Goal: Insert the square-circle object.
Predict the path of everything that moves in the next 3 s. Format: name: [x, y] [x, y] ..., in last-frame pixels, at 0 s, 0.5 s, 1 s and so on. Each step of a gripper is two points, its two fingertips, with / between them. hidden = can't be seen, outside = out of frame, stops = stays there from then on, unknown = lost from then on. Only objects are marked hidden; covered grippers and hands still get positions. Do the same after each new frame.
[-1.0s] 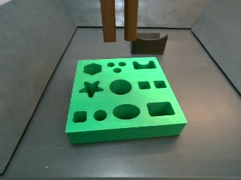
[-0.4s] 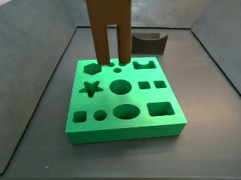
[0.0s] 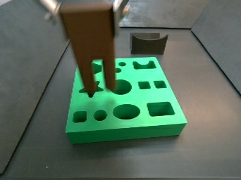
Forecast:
brown square-circle peg: [92, 47] [76, 77] [75, 82] [84, 80] [85, 85] [84, 92] [84, 98]
robot gripper: [68, 39]/[116, 36] [49, 74]/[102, 70] [48, 80]/[101, 75] [58, 78]/[110, 74] [61, 82]/[110, 80] [62, 89]/[109, 87] [63, 95]/[107, 94]

